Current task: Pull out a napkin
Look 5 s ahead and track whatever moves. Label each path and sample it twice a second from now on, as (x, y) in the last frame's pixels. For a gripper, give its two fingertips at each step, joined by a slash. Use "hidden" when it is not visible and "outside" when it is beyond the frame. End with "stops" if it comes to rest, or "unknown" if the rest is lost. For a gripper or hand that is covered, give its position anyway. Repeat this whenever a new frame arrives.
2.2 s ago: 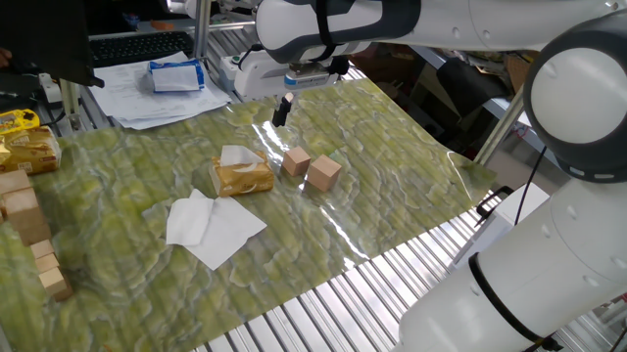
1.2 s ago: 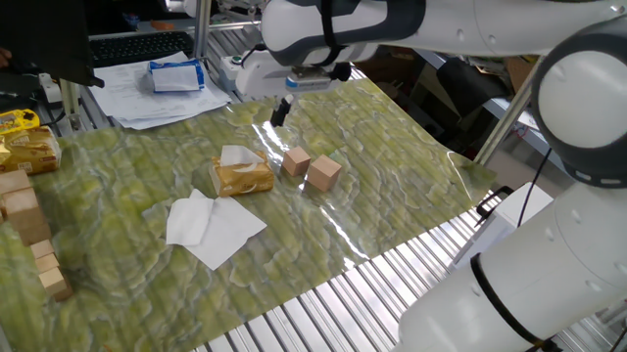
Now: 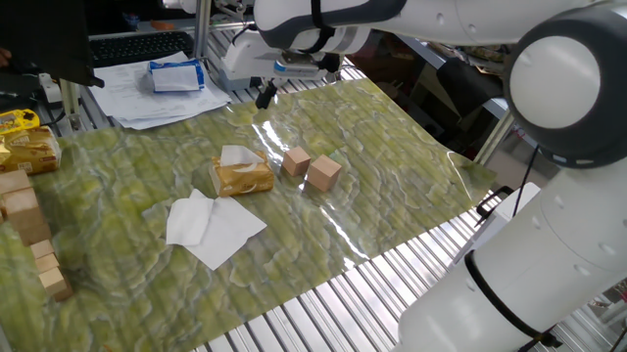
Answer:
gripper: (261, 106)/(261, 106) (262, 108)/(262, 108) (265, 109)/(265, 109) (265, 109)/(265, 109) (261, 113)/(261, 113) (255, 117)/(255, 117) (255, 117)/(255, 117) (255, 117)/(255, 117) (267, 116)/(231, 120) (258, 123)/(223, 127) (256, 130)/(222, 134)

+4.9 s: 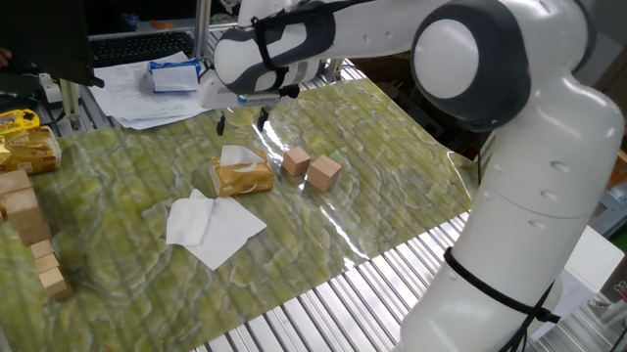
gripper: (257, 129)/(222, 133) (255, 137)/(221, 142) (256, 151)/(222, 156) (254, 153)/(220, 158) (253, 153)/(220, 158) (255, 151)/(222, 157) (255, 151)/(222, 157) (255, 151)/(222, 157) (239, 154)/(239, 154) (238, 150)/(238, 150) (240, 135)/(240, 135)

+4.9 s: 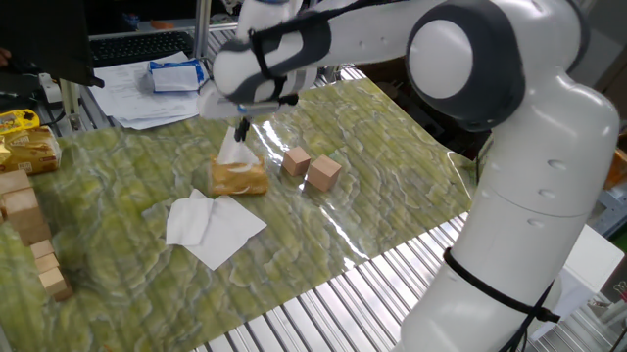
yellow tissue pack: (239, 175) (241, 159) (243, 150) (242, 149) (241, 154) (242, 153) (243, 152) (245, 161) (243, 174) stops
white napkin: (236, 150) (242, 132) (244, 118) (245, 118) (243, 123) (244, 123) (244, 119) (253, 121) (250, 124) (245, 131) (224, 146)
gripper: (239, 141)/(239, 141) (244, 124)/(244, 124) (250, 105)/(250, 105) (250, 105)/(250, 105) (249, 110)/(249, 110) (249, 109)/(249, 109) (251, 105)/(251, 105) (255, 99)/(255, 99) (259, 89)/(259, 89) (248, 100)/(248, 100) (230, 108)/(230, 108)

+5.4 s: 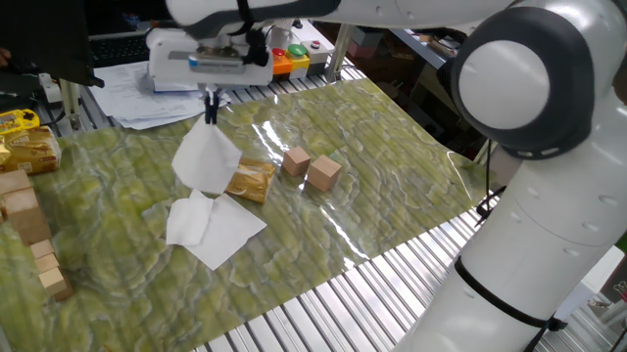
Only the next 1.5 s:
white napkin: (207, 157) (183, 215) (172, 235) (170, 237)
gripper: (219, 115)/(219, 115) (219, 115)/(219, 115) (219, 115)/(219, 115) (232, 124)/(188, 125)

